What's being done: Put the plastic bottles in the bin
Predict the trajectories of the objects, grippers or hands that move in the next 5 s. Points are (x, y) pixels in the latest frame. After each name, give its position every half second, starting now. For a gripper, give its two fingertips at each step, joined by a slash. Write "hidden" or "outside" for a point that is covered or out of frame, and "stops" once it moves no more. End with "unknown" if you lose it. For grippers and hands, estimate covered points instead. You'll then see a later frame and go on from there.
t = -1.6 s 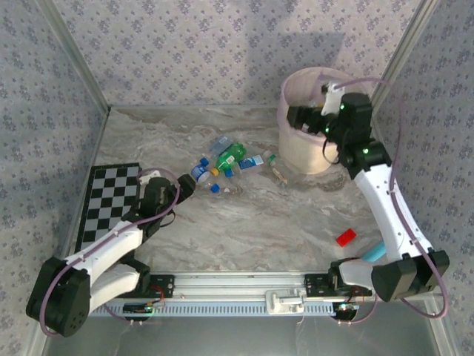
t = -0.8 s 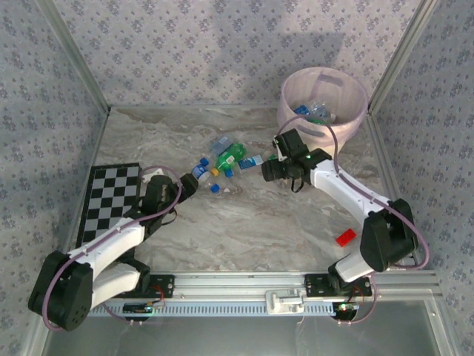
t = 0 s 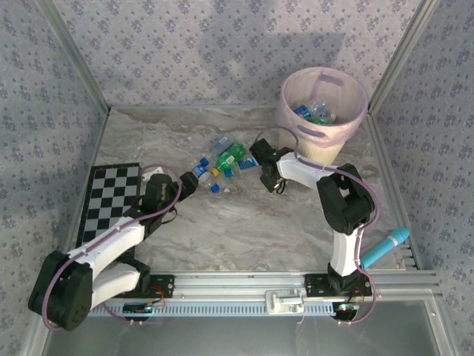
clear bottle with white cap: (277, 169) (277, 169) (277, 169) (277, 169) (272, 159) (268, 141) (283, 98) (333, 83) (332, 90) (322, 103) (319, 107)
robot's right gripper: (275, 183)/(293, 168) (276, 181)/(291, 170) (269, 182)/(287, 171) (275, 186)/(294, 177) (276, 184)/(288, 178) (266, 160)/(279, 155) (281, 109)/(296, 106) (325, 101)/(341, 102) (324, 108)/(340, 110) (319, 102)/(347, 106) (295, 100)/(322, 99)

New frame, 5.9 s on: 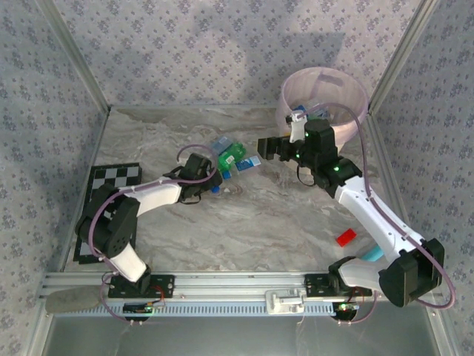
Pepsi bottle: (202, 175) (198, 176) (196, 176) (201, 170) (209, 163) (216, 158) (221, 159) (233, 148) (291, 100) (315, 95) (309, 103)
robot's left gripper: (193, 187)/(215, 178) (187, 190)/(206, 181) (188, 186)/(202, 181) (190, 183)/(202, 180) (196, 167)/(207, 166) (213, 167)/(223, 168) (216, 168)/(227, 170) (200, 162)/(221, 163) (167, 191)/(186, 178) stops
robot's right gripper: (260, 141)/(284, 136) (260, 140)/(285, 136) (259, 141)/(283, 137) (255, 144)/(279, 140) (238, 146)/(258, 142) (221, 145)/(237, 143) (216, 146)/(226, 145) (224, 138)/(233, 137) (289, 85)/(302, 85) (323, 75)/(338, 78) (304, 88)/(321, 93)

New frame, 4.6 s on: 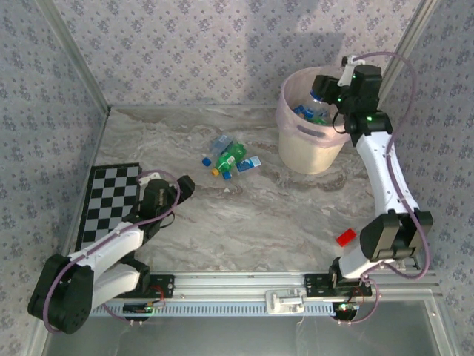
Pepsi bottle: (318, 96) (307, 105) (304, 107) (301, 110) stops
clear bottle with blue and white label: (244, 166) (244, 166) (244, 166) (244, 166) (244, 166) (244, 167) (248, 171) (249, 174) (249, 174) (244, 165) (239, 156)
robot's left gripper: (169, 193)/(188, 180) (169, 192)/(187, 179) (172, 186)/(191, 174) (197, 163)/(217, 159) (231, 157)/(249, 162) (240, 163)/(256, 170) (240, 163)/(256, 173) (244, 174)/(260, 184) (243, 177)/(257, 186) (241, 176)/(251, 182) (234, 155)/(246, 162)
robot's right gripper: (319, 79)/(334, 82) (302, 86)/(324, 93) (316, 77)/(343, 83) (279, 125)/(304, 123) (274, 142)/(300, 140) (281, 140)/(309, 139) (283, 140)/(310, 138) (283, 140)/(311, 138) (284, 141)/(311, 140) (281, 142)/(308, 141) (262, 134)/(284, 134)

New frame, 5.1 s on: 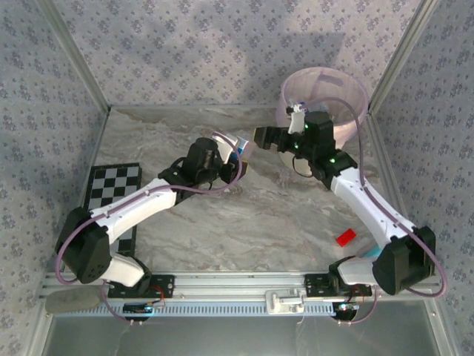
clear bottle with blue and white label: (238, 154) (239, 152) (240, 149) (253, 137) (309, 87) (327, 93) (323, 108) (328, 117) (333, 122) (337, 120) (337, 120)
robot's left gripper: (234, 156)/(245, 163) (235, 155)/(247, 161) (233, 153)/(248, 161) (214, 154)/(237, 163) (185, 168)/(210, 167) (181, 170)/(205, 166) (181, 171)/(205, 166) (180, 173)/(203, 168) (182, 167)/(205, 164) (202, 157)/(222, 158) (213, 155)/(229, 157)
robot's right gripper: (256, 131)/(276, 131) (239, 131)/(254, 132) (237, 134)/(246, 134) (252, 118)/(261, 117) (322, 62)/(336, 62) (342, 75)/(355, 78) (328, 92)/(340, 97) (330, 79)/(354, 89) (317, 82)/(344, 88) (266, 126)/(291, 124) (269, 133)/(295, 132)

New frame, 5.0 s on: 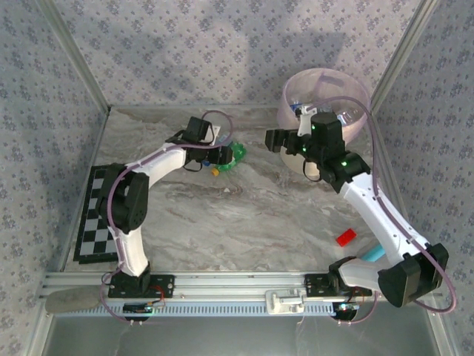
green bottle with yellow cap: (230, 157) (237, 159) (239, 159) (238, 152) (237, 144) (240, 143) (254, 131) (301, 93) (311, 97) (321, 101) (326, 106)
robot's left gripper: (213, 154)/(229, 157) (223, 161)/(239, 165) (228, 165)/(239, 169) (226, 168)/(237, 171) (230, 154)/(241, 157) (237, 155)/(247, 159) (227, 150)/(247, 158) (192, 165)/(215, 163) (186, 174)/(209, 169) (183, 176)/(205, 170) (175, 166)/(198, 161)
robot's right gripper: (269, 133)/(295, 132) (271, 135)/(297, 134) (273, 136)/(299, 135) (273, 135)/(297, 135) (255, 135)/(271, 136) (236, 129)/(246, 132) (239, 121)/(247, 124) (301, 71)/(311, 76) (328, 67)/(341, 74) (323, 77)/(340, 86) (329, 65)/(356, 74)

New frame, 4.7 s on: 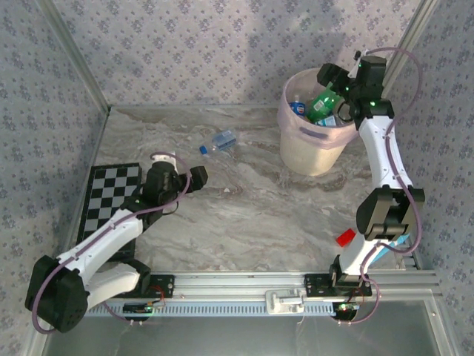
clear bottle with pale blue label: (221, 142) (221, 142) (221, 142) (222, 142) (224, 143) (226, 145) (230, 141) (237, 144) (240, 147) (247, 139) (264, 116)
robot's left gripper: (179, 175)/(202, 170) (178, 156)/(201, 152) (193, 138)/(215, 141) (204, 133)/(222, 140) (214, 146)/(229, 153) (218, 146)/(227, 151) (221, 140)/(231, 144) (232, 153)/(242, 159) (235, 151)/(245, 157) (226, 147)/(247, 159) (180, 152)/(204, 150)
robot's right gripper: (325, 71)/(347, 82) (322, 73)/(350, 82) (278, 124)/(304, 124) (276, 137)/(302, 137) (278, 142)/(305, 143) (278, 144)/(304, 145) (263, 140)/(285, 143) (246, 132)/(263, 137) (244, 134)/(253, 137) (247, 131)/(256, 134) (298, 79)/(309, 82)

